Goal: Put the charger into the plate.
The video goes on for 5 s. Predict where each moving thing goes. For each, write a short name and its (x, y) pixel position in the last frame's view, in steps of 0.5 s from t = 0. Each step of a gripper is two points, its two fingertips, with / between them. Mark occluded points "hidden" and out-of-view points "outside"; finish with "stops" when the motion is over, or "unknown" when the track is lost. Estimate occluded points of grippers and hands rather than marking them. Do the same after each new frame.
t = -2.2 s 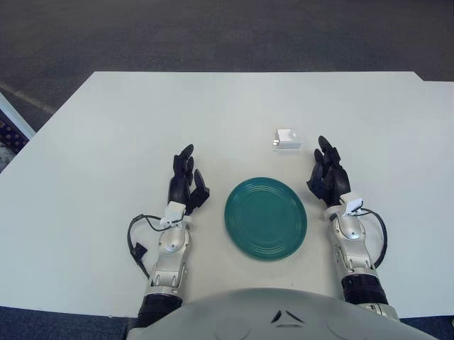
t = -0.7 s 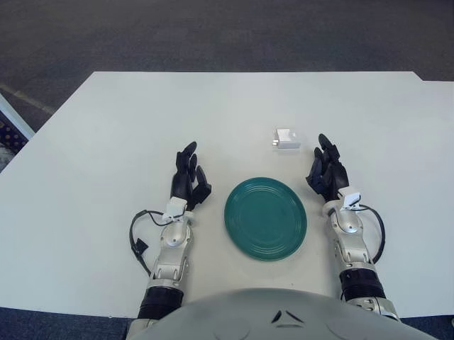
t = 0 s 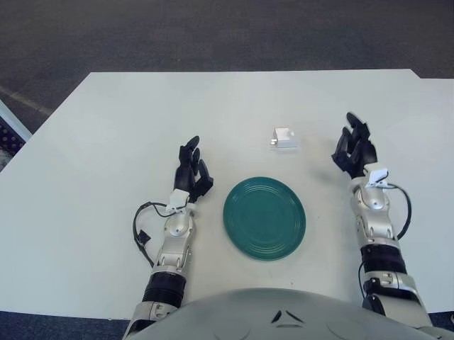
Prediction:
right gripper: (343, 136)/(348, 113) (320, 113)/(332, 80) (311, 113)/(320, 79) (303, 113)/(308, 78) (294, 113)/(297, 77) (288, 120)/(290, 86) (283, 128)/(284, 96) (283, 136)/(284, 106) (284, 139)/(284, 111) (283, 140)/(285, 113) (283, 141)/(285, 115)

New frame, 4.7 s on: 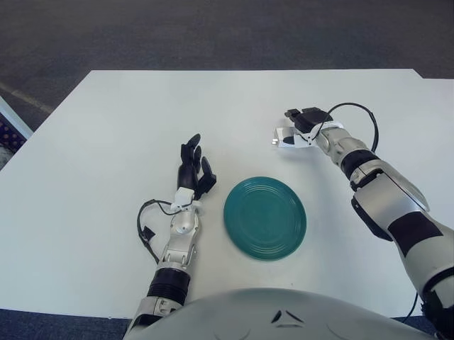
right gripper: (283, 140)/(285, 114) (283, 141)/(285, 115) (284, 142)/(285, 117) (284, 143)/(285, 118) (285, 147)/(286, 120) (287, 150)/(286, 123) (288, 153)/(287, 125) (288, 153)/(288, 126) (288, 153)/(290, 128) stops

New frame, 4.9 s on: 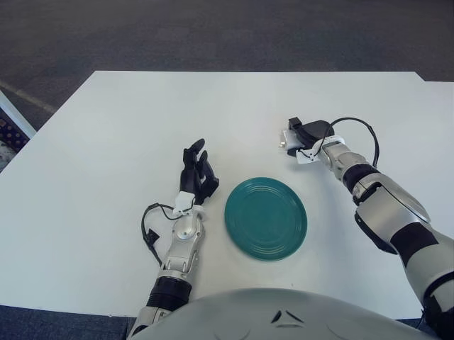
white charger: (294, 139) (294, 138) (294, 138) (296, 125) (286, 129) (283, 140) (285, 154) (287, 169) (283, 178) (274, 184) (265, 190)
right gripper: (288, 152)/(292, 129) (287, 151)/(292, 128) (288, 152)/(293, 128) (290, 140)/(292, 115) (283, 145)/(278, 120) (283, 156)/(273, 130) (287, 172)/(274, 144) (292, 187)/(274, 159) (289, 196)/(269, 168) (280, 202)/(261, 175) (272, 208)/(252, 181)

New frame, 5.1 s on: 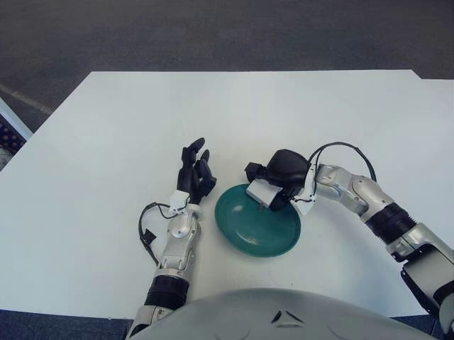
white charger: (265, 190) (265, 193) (268, 202) (270, 201) (271, 203) (271, 207) (270, 214) (268, 221) (265, 227) stops
green plate: (258, 220) (259, 225) (263, 242) (262, 242) stops
right gripper: (271, 208)/(251, 181) (272, 210)/(250, 185) (279, 219)/(252, 195) (282, 219)/(254, 194) (283, 220)/(253, 195) (285, 224)/(253, 198) (285, 230)/(251, 206) (284, 236)/(249, 213) (282, 242)/(246, 218) (279, 243)/(245, 218) (277, 241)/(239, 212)

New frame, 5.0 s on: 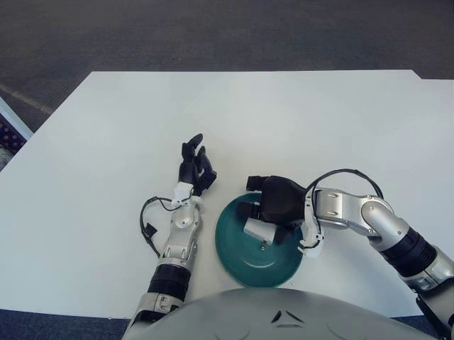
left gripper: (203, 154)/(201, 135) (196, 153)/(196, 134) (195, 152)/(196, 133) (194, 151)/(196, 131) (194, 151)/(196, 130) (195, 152)/(193, 130) (192, 150)/(188, 124) (186, 153)/(182, 129) (186, 158)/(185, 135) (186, 161)/(185, 138) (186, 162)/(184, 139)
right gripper: (277, 241)/(239, 212) (274, 230)/(228, 196) (274, 214)/(231, 172) (273, 197)/(234, 147) (273, 175)/(239, 118) (285, 137)/(274, 93) (306, 132)/(298, 104) (311, 137)/(305, 116) (311, 148)/(306, 127) (309, 152)/(306, 130) (307, 155)/(307, 132)

